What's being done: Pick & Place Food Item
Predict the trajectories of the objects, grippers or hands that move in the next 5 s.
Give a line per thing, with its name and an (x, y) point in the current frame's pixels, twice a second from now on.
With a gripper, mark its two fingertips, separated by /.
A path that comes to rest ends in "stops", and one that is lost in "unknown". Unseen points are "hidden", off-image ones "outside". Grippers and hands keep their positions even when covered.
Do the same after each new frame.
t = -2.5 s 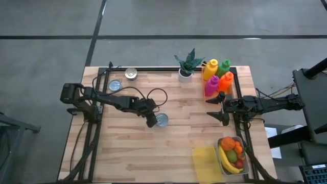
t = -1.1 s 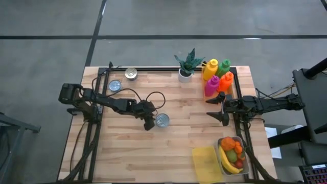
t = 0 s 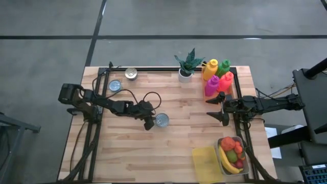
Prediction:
blue tin can: (162, 121) (163, 117) (164, 113) (164, 110) (164, 111) (163, 112) (159, 117) stops
robot's left gripper: (154, 115)/(155, 119) (151, 116)/(152, 120) (151, 116)/(153, 119) (158, 106)/(160, 110) (157, 108)/(159, 112) (156, 110)/(158, 113) (153, 111)/(155, 115) (154, 108)/(156, 112) (147, 99)/(150, 103) (150, 102)/(157, 111) (154, 108)/(159, 119)

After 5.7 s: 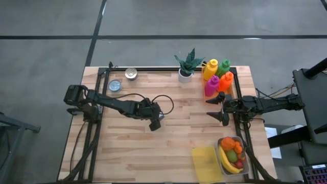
blue tin can: (157, 116) (158, 115) (163, 115) (171, 121) (186, 136) (202, 149) (202, 152) (200, 152) (199, 151) stops
robot's left gripper: (155, 109)/(160, 120) (156, 113)/(158, 117) (159, 113)/(161, 117) (167, 115)/(169, 120) (181, 133)/(183, 138) (198, 146)/(200, 152) (199, 150)/(201, 156) (198, 146)/(200, 152) (197, 148)/(198, 153) (196, 146)/(199, 155) (199, 146)/(203, 156)

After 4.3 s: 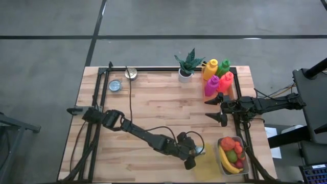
silver can with pink-blue label: (131, 74) (131, 74) (131, 74) (131, 74) (131, 74) (131, 74) (131, 74) (131, 74) (131, 74) (132, 76) (140, 86)
robot's left gripper: (196, 146)/(199, 155) (198, 146)/(201, 156) (194, 137)/(199, 146) (171, 106)/(177, 114) (146, 89)/(152, 95) (136, 83)/(142, 87) (129, 74)/(136, 75) (131, 72)/(138, 74) (127, 73)/(135, 74) (127, 76)/(135, 77) (138, 88)/(144, 92)

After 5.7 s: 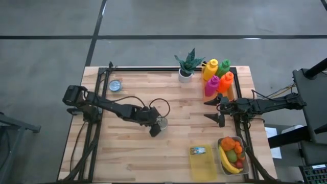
robot's left gripper: (156, 119)/(160, 126) (160, 118)/(165, 124) (151, 114)/(156, 120) (149, 117)/(153, 123) (150, 116)/(154, 123) (155, 117)/(157, 124) (150, 116)/(152, 123) (150, 112)/(152, 119) (152, 115)/(152, 123) stops
robot's right gripper: (204, 115)/(204, 104) (204, 113)/(204, 103) (205, 111)/(204, 101) (202, 115)/(201, 105) (196, 117)/(196, 107) (193, 117)/(194, 108) (193, 118)/(193, 108) (188, 122)/(189, 112) (180, 121)/(182, 111) (175, 122)/(177, 112) (175, 122)/(177, 112)

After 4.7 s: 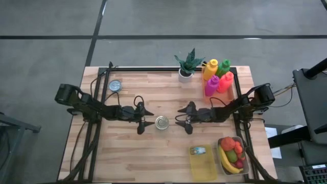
robot's left gripper: (154, 116)/(154, 124) (154, 116)/(155, 124) (155, 116)/(156, 124) (155, 115)/(155, 123) (156, 113)/(157, 122) (157, 115)/(158, 123) (155, 115)/(155, 123) (152, 117)/(152, 124) (152, 117)/(153, 124) (149, 114)/(150, 122) (144, 110)/(144, 119)
robot's right gripper: (175, 122)/(177, 112) (174, 123)/(177, 112) (174, 121)/(176, 113) (174, 120)/(175, 114) (174, 120)/(175, 114) (174, 120)/(175, 114) (174, 120)/(175, 114) (171, 119)/(172, 114) (167, 118)/(168, 112) (165, 117)/(169, 113) (162, 105)/(166, 104)

